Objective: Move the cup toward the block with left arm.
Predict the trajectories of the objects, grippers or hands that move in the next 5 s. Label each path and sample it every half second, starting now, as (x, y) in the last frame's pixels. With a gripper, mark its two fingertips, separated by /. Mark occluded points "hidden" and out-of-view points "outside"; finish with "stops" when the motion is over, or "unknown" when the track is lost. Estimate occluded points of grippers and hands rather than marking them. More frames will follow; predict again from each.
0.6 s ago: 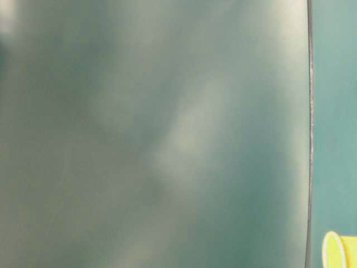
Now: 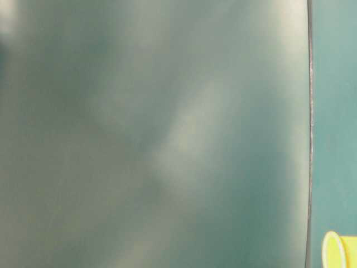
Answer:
yellow-orange plastic cup: (345, 253) (345, 253) (345, 253) (345, 253) (345, 253) (345, 253) (345, 251) (345, 245) (338, 222) (318, 154) (298, 86)
black robot gripper: outside outside outside outside outside outside outside (356, 248)/(354, 245) (353, 213)/(349, 212) (336, 139)/(332, 142) (318, 65)/(315, 71)

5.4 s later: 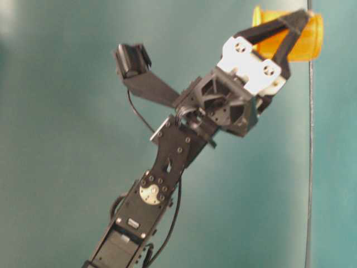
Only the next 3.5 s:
yellow-orange plastic cup: (288, 36) (303, 15) (301, 13) (303, 13) (304, 13) (307, 15) (310, 16) (312, 17)
black robot gripper: (310, 12)/(306, 21) (324, 0)/(319, 0) (322, 0)/(317, 0) (324, 0)/(318, 0) (325, 0)/(319, 0) (328, 0)/(322, 0) (332, 0)/(325, 1) (335, 0)/(327, 2)

